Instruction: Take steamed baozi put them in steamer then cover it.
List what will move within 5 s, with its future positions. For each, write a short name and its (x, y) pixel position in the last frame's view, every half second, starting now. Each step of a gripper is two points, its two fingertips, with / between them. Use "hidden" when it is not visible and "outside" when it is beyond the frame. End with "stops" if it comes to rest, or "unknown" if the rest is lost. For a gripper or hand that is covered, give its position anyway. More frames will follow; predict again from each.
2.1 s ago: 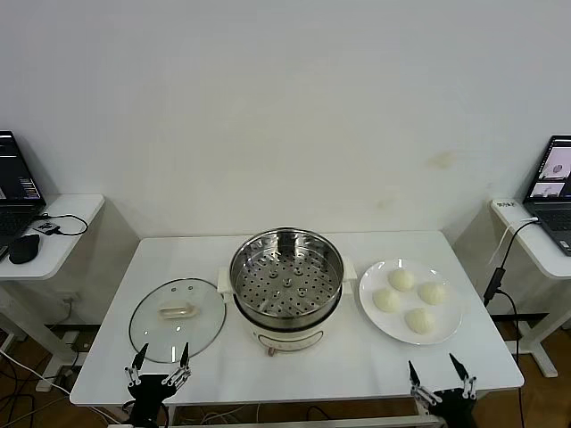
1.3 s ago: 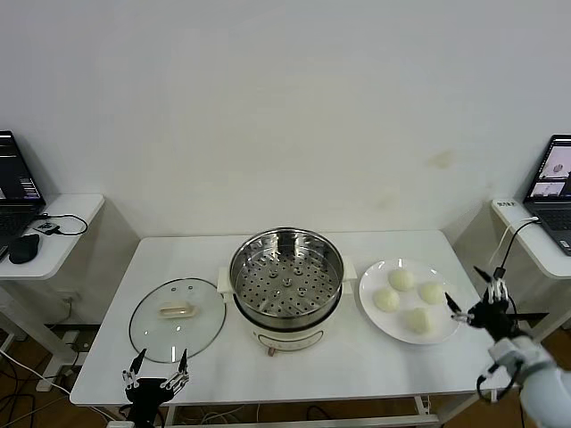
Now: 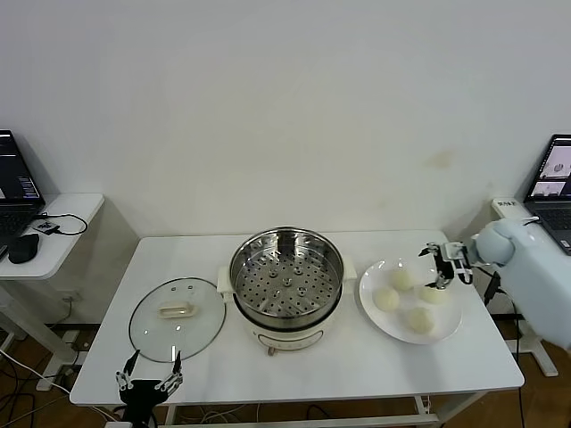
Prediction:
white baozi: (401, 280) (401, 280) (401, 280) (401, 280) (401, 279) (401, 278) (398, 245) (352, 213) (301, 231) (283, 251) (280, 257)
robot's left gripper: (138, 352)/(179, 353) (137, 351)/(177, 352) (137, 349)/(177, 351) (136, 349)/(176, 350) (136, 349)/(176, 350) (137, 348)/(177, 350) (138, 346)/(178, 347) (134, 345)/(174, 346) (126, 344)/(166, 344) stops
robot's right gripper: (419, 259)/(425, 287) (409, 263)/(416, 291) (402, 266)/(408, 293) (402, 271)/(408, 293) (403, 272)/(408, 291) (404, 270)/(408, 285) (397, 232)/(402, 249) (347, 204)/(354, 222) (294, 225)/(306, 242) (279, 245)/(293, 258) (274, 249)/(290, 260)

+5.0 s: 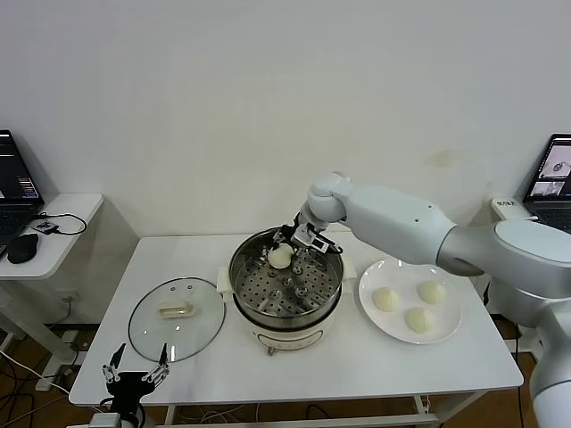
white baozi: (386, 300) (386, 300) (386, 300) (386, 300) (386, 300) (386, 300) (386, 300) (386, 299) (390, 286) (385, 246) (334, 246)
robot's left gripper: (125, 345)/(165, 345) (126, 343)/(166, 343) (118, 333)/(158, 333) (111, 324)/(152, 322) (102, 323)/(144, 321) (97, 322)/(139, 319) stops
robot's right gripper: (274, 249)/(290, 260) (272, 242)/(298, 260) (328, 219)/(347, 248) (394, 255)/(404, 289) (414, 278)/(422, 309) (395, 285)/(402, 315) (386, 285)/(393, 313) (384, 290)/(389, 312) (388, 279)/(393, 299) (386, 233)/(391, 256) (317, 217)/(321, 242)

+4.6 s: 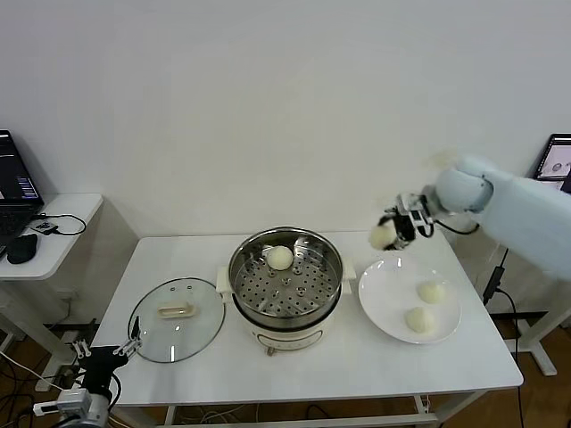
white baozi: (383, 236) (321, 248) (269, 262) (256, 279) (257, 284) stops
robot's right gripper: (375, 225)/(381, 248) (303, 222)/(308, 247) (267, 254)/(271, 278) (257, 268)/(261, 293) (275, 248)/(283, 280) (359, 243)/(370, 276) (425, 286)/(436, 320) (434, 300)/(444, 333) (419, 305)/(428, 336) (419, 308)/(427, 335) (420, 311)/(426, 331)

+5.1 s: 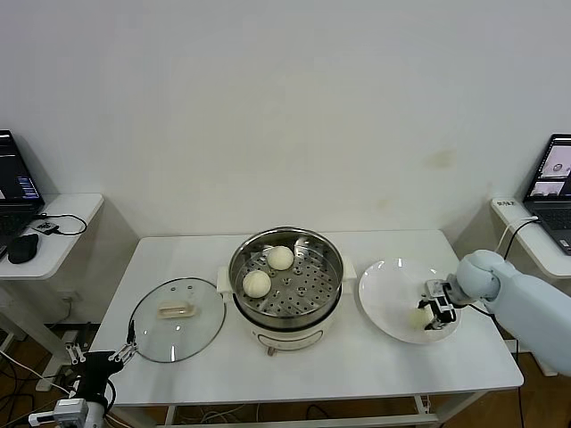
white baozi: (420, 317) (393, 275) (367, 232) (324, 252) (296, 278) (294, 288) (292, 297) stops
robot's right gripper: (421, 310)/(426, 330) (419, 276)/(425, 297) (371, 217)/(377, 239) (309, 244)/(321, 264) (284, 277)/(302, 293) (279, 292)/(301, 305) (279, 287)/(307, 305) (292, 259)/(321, 283) (375, 236)/(392, 268) (439, 265)/(449, 297) (447, 275)/(454, 305)

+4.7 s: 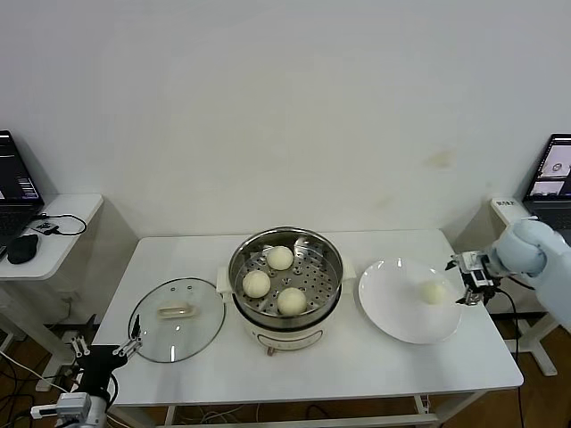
white baozi: (433, 292) (432, 292) (432, 292) (432, 292) (435, 287) (431, 269) (376, 251) (328, 241) (308, 263) (309, 273) (310, 275)
robot's right gripper: (448, 271)/(456, 303) (443, 277)/(449, 306) (436, 282)/(441, 308) (435, 285)/(438, 304) (438, 284)/(441, 301) (445, 257)/(448, 274) (392, 214)/(396, 234) (327, 232)/(331, 251) (313, 255)/(316, 274) (313, 255)/(317, 280) (321, 233)/(320, 267)

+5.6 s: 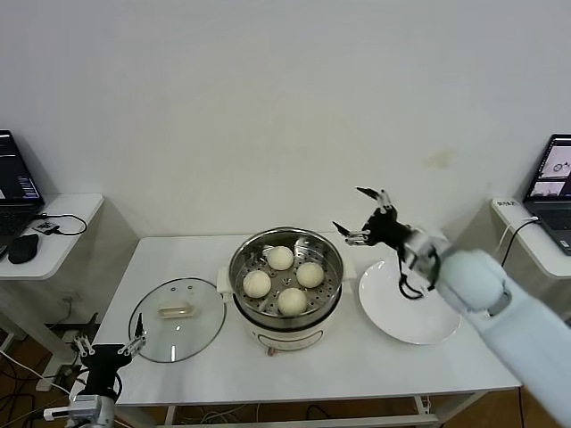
glass lid with cream handle: (178, 320) (178, 320) (178, 320) (178, 320) (178, 320) (178, 320) (169, 315) (149, 303) (179, 291) (220, 279) (261, 267)
robot's left gripper: (96, 314)/(140, 314) (119, 308)/(151, 326) (151, 303)/(164, 325) (165, 290)/(172, 312) (172, 283)/(179, 305) (173, 281)/(177, 298) (174, 289)/(175, 293) (150, 276)/(151, 278) (135, 243)/(136, 245) (204, 236)/(206, 238) (260, 232)/(260, 234)
robot's right gripper: (359, 190)/(335, 221) (451, 244)/(412, 257) (491, 290)/(448, 296) (503, 312)/(459, 316) (505, 320)/(461, 324) (500, 324)/(456, 328) (496, 325)/(453, 329) (490, 320)/(447, 325) (473, 319)/(433, 325) (463, 328)/(423, 333) (452, 337)/(413, 342)

